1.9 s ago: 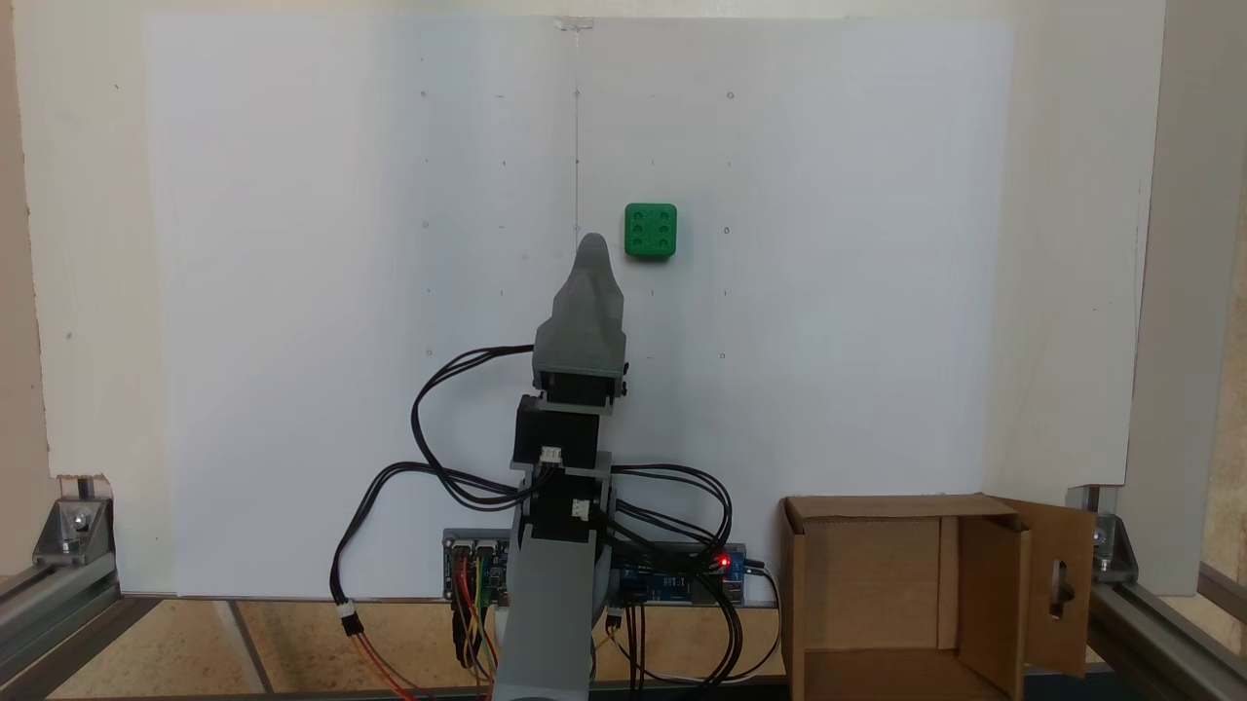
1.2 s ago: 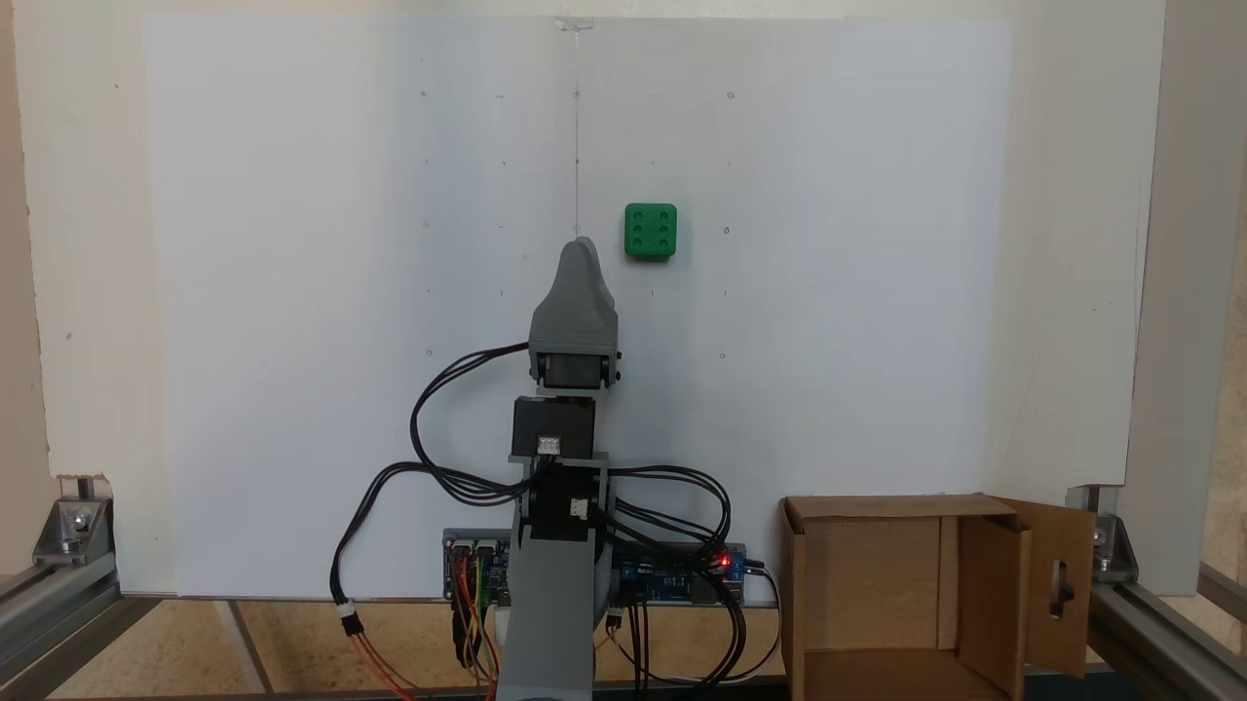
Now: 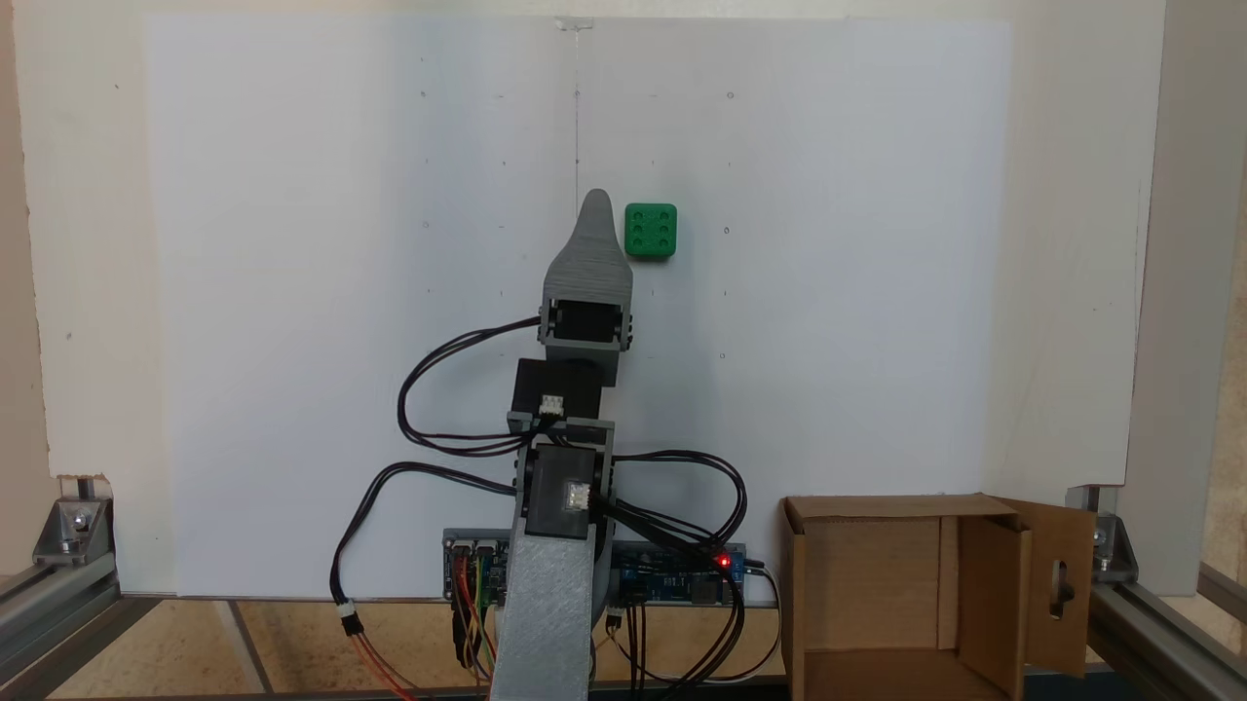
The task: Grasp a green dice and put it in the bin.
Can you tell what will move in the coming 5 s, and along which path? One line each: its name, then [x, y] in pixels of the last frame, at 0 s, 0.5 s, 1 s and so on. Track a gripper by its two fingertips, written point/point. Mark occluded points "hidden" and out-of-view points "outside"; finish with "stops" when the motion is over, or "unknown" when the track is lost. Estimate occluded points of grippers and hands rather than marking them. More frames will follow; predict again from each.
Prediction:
gripper: [598, 180]/[592, 224] [621, 223]/[594, 287] [631, 268]/[597, 343] [638, 227]/[604, 306] [622, 205]/[606, 289] [621, 183]/[616, 269] [648, 160]/[637, 244] [649, 154]/[638, 237] [642, 153]/[638, 233] [645, 172]/[645, 251] [648, 180]/[646, 257]

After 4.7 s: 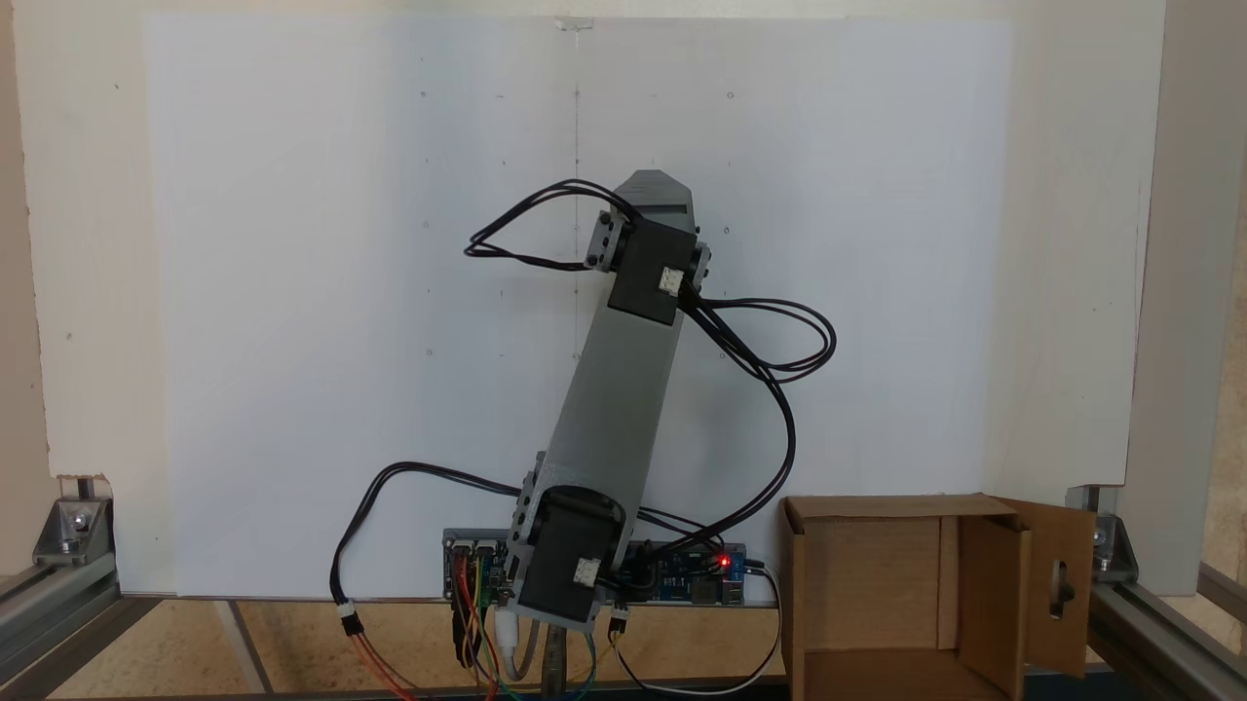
gripper: [649, 177]/[647, 255] [650, 176]/[648, 252] [655, 168]/[650, 244] [657, 168]/[649, 243] [653, 167]/[646, 240] [651, 166]/[645, 237] [652, 173]/[646, 237] [654, 173]/[648, 238] [659, 172]/[652, 236] [656, 198]/[652, 234] [658, 234]/[650, 275]

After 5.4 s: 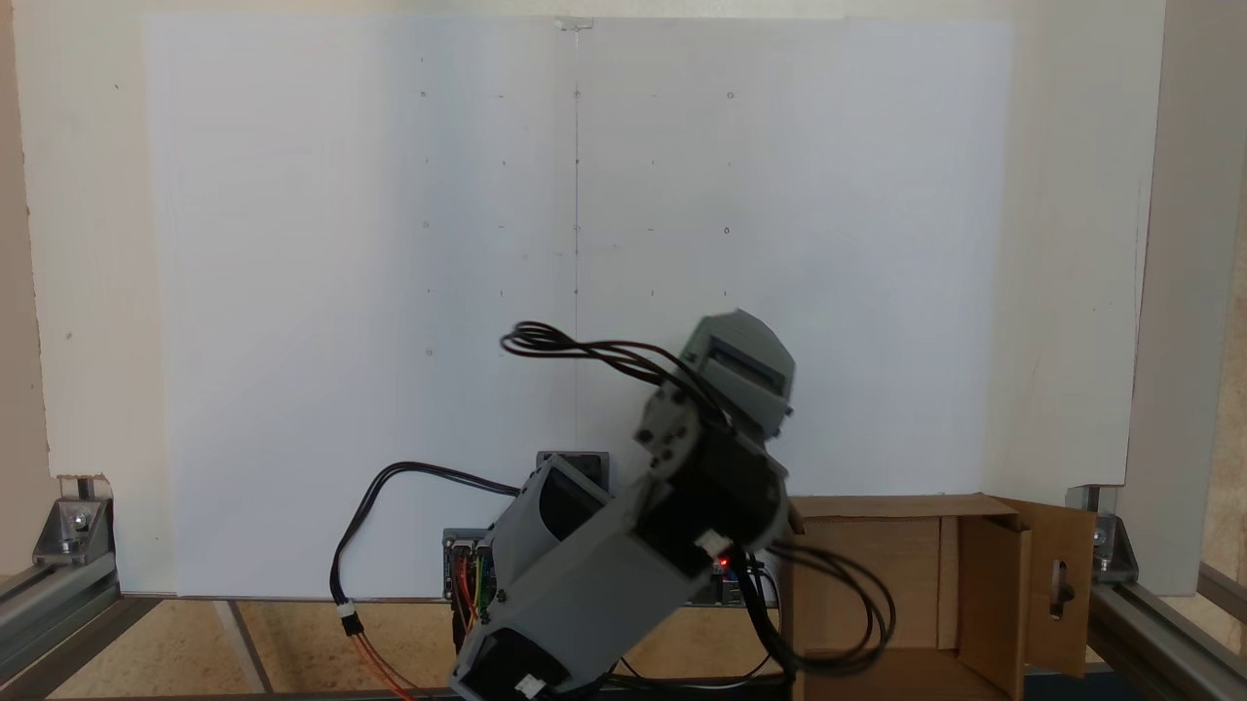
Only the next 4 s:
green dice: hidden [881, 586] [904, 576] hidden [935, 578] stops
gripper: [745, 322]/[720, 358] [944, 589]/[899, 590] [969, 587]/[913, 589] [1092, 566]/[987, 559] [794, 174]/[745, 241] [561, 172]/[568, 230] [604, 198]/[603, 235] [592, 227]/[597, 225] [579, 280]/[587, 257]

